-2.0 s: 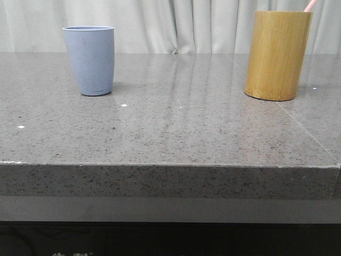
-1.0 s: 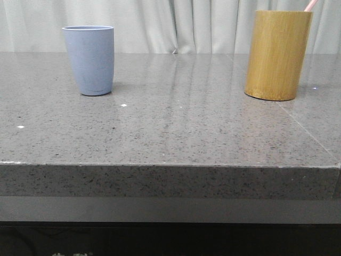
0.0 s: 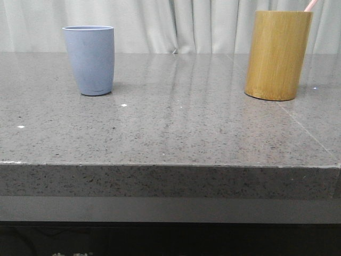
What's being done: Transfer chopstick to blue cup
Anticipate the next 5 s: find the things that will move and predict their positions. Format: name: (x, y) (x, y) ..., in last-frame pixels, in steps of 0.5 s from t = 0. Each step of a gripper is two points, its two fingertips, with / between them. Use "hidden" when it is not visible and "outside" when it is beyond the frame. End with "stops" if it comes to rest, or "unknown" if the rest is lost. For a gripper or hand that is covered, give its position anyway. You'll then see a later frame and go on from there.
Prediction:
blue cup: (91, 60) (91, 60) (91, 60) (91, 60) (90, 60) (89, 60) (139, 34) (180, 36) (185, 55) (183, 62) (183, 62)
black gripper: outside outside outside outside (53, 33)/(84, 35) (62, 41)/(72, 42) (111, 13)/(120, 14) (154, 17)/(164, 18) (159, 37)/(169, 38) (160, 40)/(181, 38) outside

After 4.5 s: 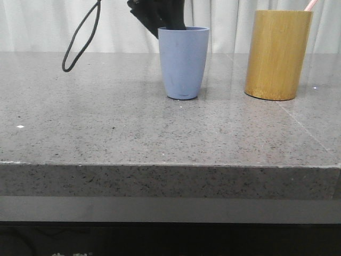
pink chopstick: (290, 36) (290, 36) (290, 36) (290, 36) (290, 36) (290, 36) (290, 36) (294, 24) hidden hidden (186, 15)

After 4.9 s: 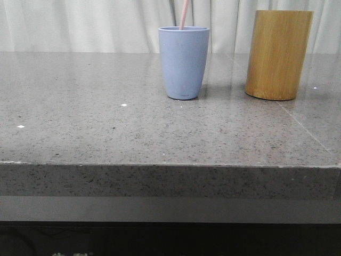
pink chopstick: (184, 13) (191, 22) (197, 31) (200, 34) stops

